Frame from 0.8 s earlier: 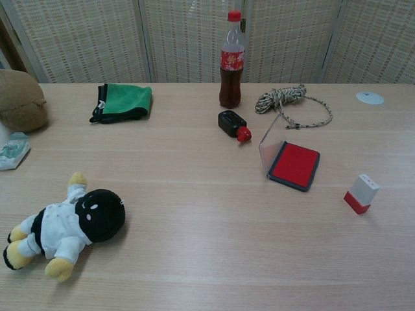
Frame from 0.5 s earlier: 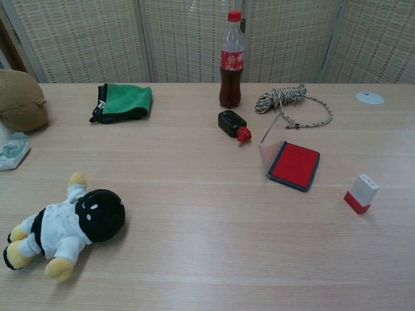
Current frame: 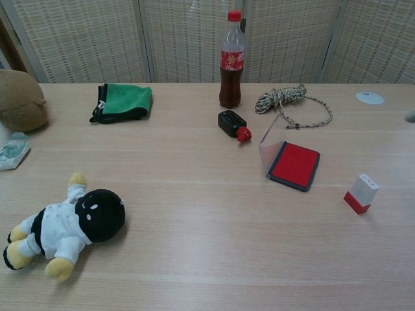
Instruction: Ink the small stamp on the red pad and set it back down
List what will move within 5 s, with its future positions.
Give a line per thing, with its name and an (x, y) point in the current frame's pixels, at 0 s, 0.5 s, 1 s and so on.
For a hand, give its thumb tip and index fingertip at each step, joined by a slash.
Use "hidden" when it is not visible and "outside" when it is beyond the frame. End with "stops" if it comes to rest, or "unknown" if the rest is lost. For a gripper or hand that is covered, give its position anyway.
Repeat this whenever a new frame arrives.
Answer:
white and red stamp: (361, 194) (361, 194) (361, 194) (361, 194) (361, 194) (361, 194) (362, 195) (362, 193) (351, 177) (330, 157) (314, 153)
right robot hand: (414, 170)/(405, 118) (414, 211)/(351, 161) (402, 205)/(353, 164) (387, 202)/(347, 168) (375, 198)/(345, 172) (372, 193)/(347, 173) (373, 192)/(353, 174) (373, 190)/(356, 175) (362, 174)/(346, 160) (339, 154)/(325, 141) (321, 152)/(309, 138)

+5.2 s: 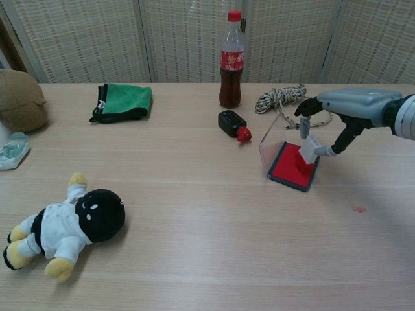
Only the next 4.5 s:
white and red stamp: (308, 152) (302, 155) (302, 156) (308, 150) (326, 146) (353, 169) (353, 179) stops
right robot hand: (314, 151)/(303, 138) (307, 154)/(298, 141) (307, 155)/(298, 143) (315, 148)/(305, 136) (336, 144)/(324, 132) (363, 167)/(348, 153) (362, 177)/(347, 164) (361, 180)/(346, 167) (365, 181)/(339, 158) (368, 181)/(327, 144)

